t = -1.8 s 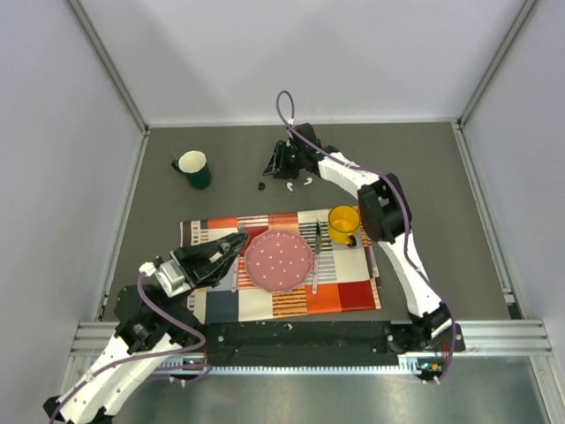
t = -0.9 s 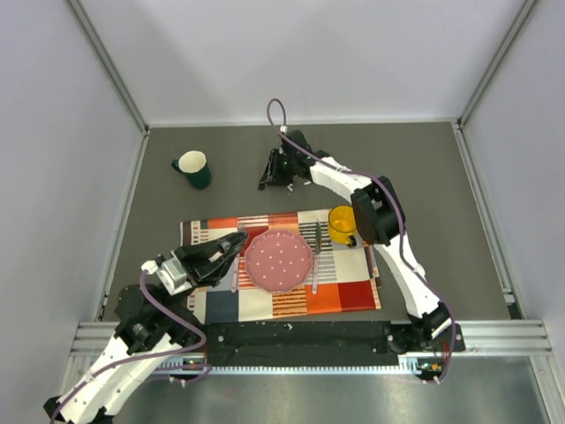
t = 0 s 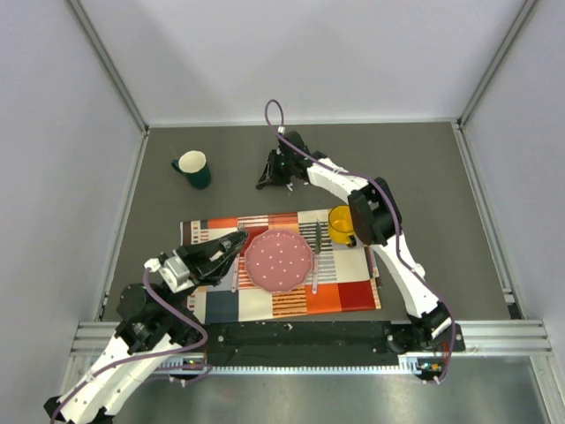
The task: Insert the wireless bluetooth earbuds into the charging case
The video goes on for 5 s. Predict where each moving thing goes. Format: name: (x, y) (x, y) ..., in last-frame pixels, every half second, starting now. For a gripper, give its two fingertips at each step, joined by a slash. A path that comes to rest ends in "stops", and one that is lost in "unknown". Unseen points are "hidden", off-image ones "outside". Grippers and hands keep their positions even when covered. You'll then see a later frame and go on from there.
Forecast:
black earbud: (259, 186) (259, 186) (259, 186) (259, 186) (259, 187) (258, 187) (258, 186) (256, 185) (256, 186) (268, 193) (284, 203)
robot's right gripper: (259, 184)/(263, 185) (260, 185)/(262, 185) (260, 185)/(262, 185) (270, 195)/(270, 195) (261, 190)/(265, 191) (258, 187)/(263, 189) (259, 186)/(261, 188) (257, 186)/(260, 187) (258, 187)/(258, 187) (263, 180)/(263, 180) (283, 194)/(283, 194)

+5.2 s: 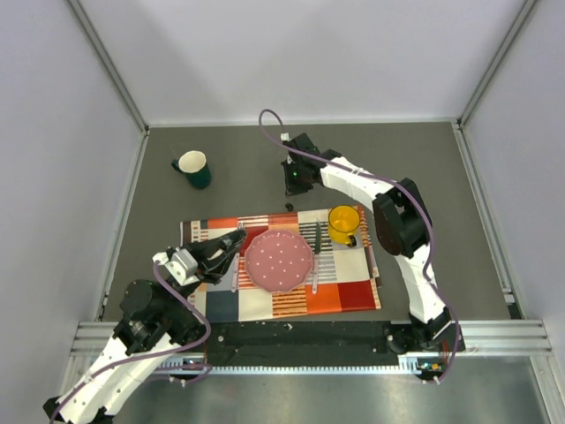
black earbud: (290, 207) (290, 207) (289, 207) (286, 206) (285, 206) (285, 204) (286, 197) (287, 191) (289, 197) (279, 227) (266, 243)
black charging case: (231, 238) (231, 238) (231, 238) (231, 238) (231, 238) (232, 238) (233, 238) (234, 238) (236, 240) (251, 239) (256, 241)
robot's left gripper: (234, 233)/(241, 241) (234, 234)/(241, 241) (234, 233)/(241, 241) (234, 233)/(241, 241) (233, 233)/(240, 240) (233, 232)/(240, 239) (232, 232)/(240, 239) (232, 232)/(240, 239) (237, 233)/(244, 241) (255, 232)/(261, 240) (262, 233)/(266, 243)
robot's right gripper: (287, 195)/(287, 195) (293, 199)/(295, 199) (293, 207)/(297, 207) (288, 206)/(292, 206) (286, 205)/(289, 205) (286, 204)/(289, 205) (285, 204)/(286, 204) (287, 204)/(287, 204) (293, 188)/(293, 188) (286, 222)/(286, 222) (262, 243)/(262, 243)

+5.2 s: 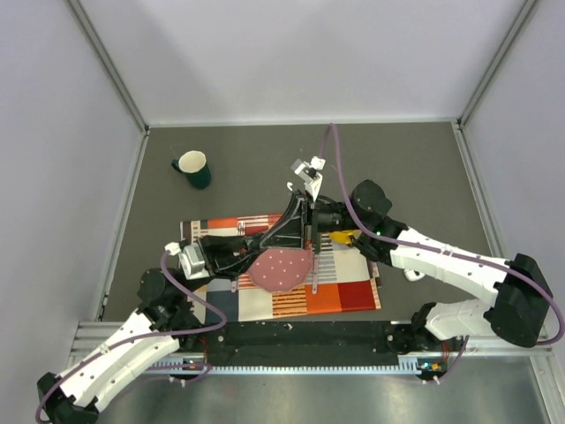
black earbud: (262, 245) (261, 247) (262, 250) (263, 251) (260, 247) (260, 240) (262, 238) (267, 223) (264, 213) stops
black charging case: (255, 242) (255, 242) (257, 242) (258, 243) (258, 244) (260, 247) (257, 242) (257, 236) (256, 230) (253, 227) (256, 225)
robot's left gripper: (263, 234)/(268, 244) (262, 234)/(267, 244) (261, 233)/(266, 243) (264, 237)/(269, 247) (266, 244)/(269, 254) (265, 243)/(269, 253) (264, 239)/(268, 248) (260, 233)/(265, 242) (260, 229)/(266, 237) (255, 225)/(262, 233) (258, 224)/(264, 231)
robot's right gripper: (259, 242)/(259, 242) (257, 246)/(257, 246) (263, 245)/(263, 245) (264, 248)/(264, 248) (262, 239)/(262, 239) (262, 234)/(262, 234) (264, 235)/(264, 235) (272, 222)/(272, 222) (270, 211)/(270, 211) stops

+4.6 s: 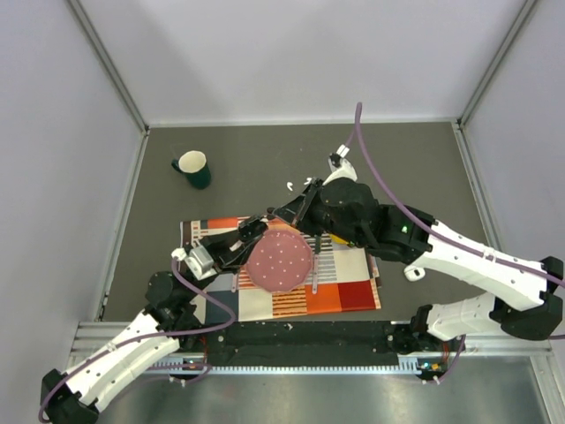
black earbud: (270, 212) (267, 213) (261, 220) (257, 219) (253, 219) (251, 219) (251, 218) (250, 220) (249, 223) (249, 218) (240, 215)
black charging case: (252, 227) (256, 225) (253, 219) (250, 215) (248, 213) (248, 213) (249, 215) (250, 217) (250, 220) (249, 215) (237, 215)
robot's left gripper: (255, 225)/(262, 233) (259, 223)/(265, 231) (255, 216)/(263, 223) (250, 211)/(258, 218) (247, 209)/(255, 216) (248, 210)/(256, 216) (250, 212)/(258, 218) (252, 214)/(260, 221) (255, 215)/(263, 222) (253, 212)/(260, 219) (240, 213)/(247, 219)
robot's right gripper: (276, 212)/(276, 212) (273, 213)/(273, 213) (268, 221)/(268, 221) (259, 222)/(259, 222) (256, 223)/(256, 223) (254, 222)/(254, 222) (255, 218)/(255, 218) (255, 222)/(255, 222) (251, 221)/(258, 226) (257, 210)/(265, 216) (272, 227)/(290, 222)

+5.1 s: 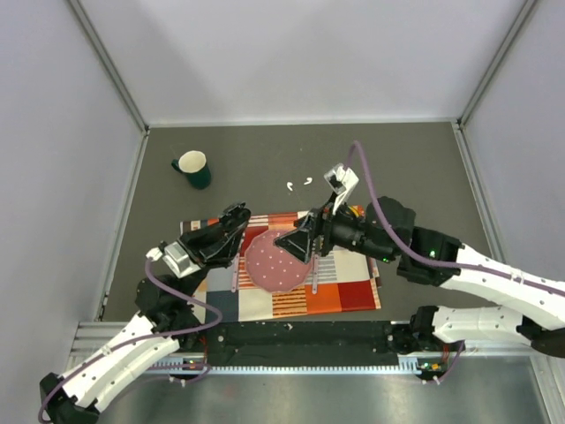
black earbud: (237, 215) (256, 222) hidden hidden hidden hidden hidden hidden hidden hidden hidden
black charging case: (235, 215) (253, 222) (258, 229) (259, 232) (259, 233) (258, 234) (256, 235) (254, 235) stops
robot's left gripper: (239, 213)/(246, 220) (259, 222)/(264, 231) (264, 229)/(268, 238) (267, 230)/(271, 240) (268, 231)/(272, 241) (268, 232)/(272, 242) (265, 232)/(269, 242) (263, 232)/(268, 241) (264, 231)/(268, 240) stops
robot's right gripper: (275, 239)/(293, 222) (271, 252)/(273, 210) (267, 238)/(267, 237) (259, 238)/(260, 234) (258, 239)/(259, 232) (256, 235)/(257, 234) (255, 236)/(255, 236) (252, 235)/(252, 235) (252, 234)/(252, 234) (253, 246)/(255, 229) (261, 253)/(265, 221)

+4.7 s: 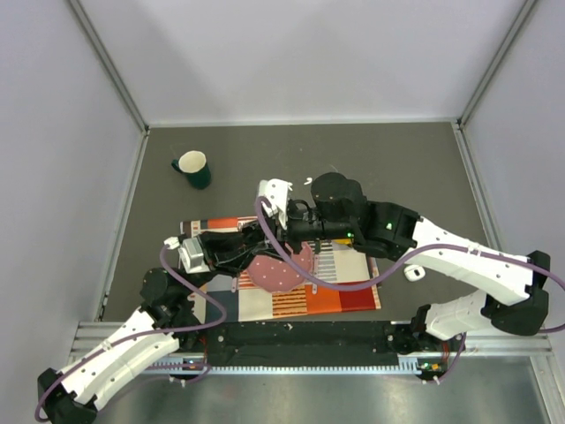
black charging case: (252, 231) (253, 230) (253, 230) (255, 232) (261, 236) (266, 241) (267, 229) (266, 202) (269, 180) (269, 184) (268, 190)
robot's left gripper: (262, 230)/(267, 238) (260, 228)/(265, 237) (257, 229)/(262, 238) (258, 232)/(263, 241) (265, 235)/(269, 245) (271, 239)/(274, 249) (264, 221)/(269, 229) (269, 200)/(276, 203) (269, 179)/(275, 179) (271, 186)/(275, 184) (268, 192)/(272, 189)
robot's right gripper: (252, 249)/(255, 228) (267, 248)/(273, 210) (276, 198)/(303, 172) (275, 188)/(301, 170) (259, 203)/(285, 186) (265, 235)/(289, 213) (306, 218)/(338, 207) (324, 226)/(354, 218) (339, 224)/(369, 216) (344, 226)/(373, 216) (344, 226)/(373, 216)

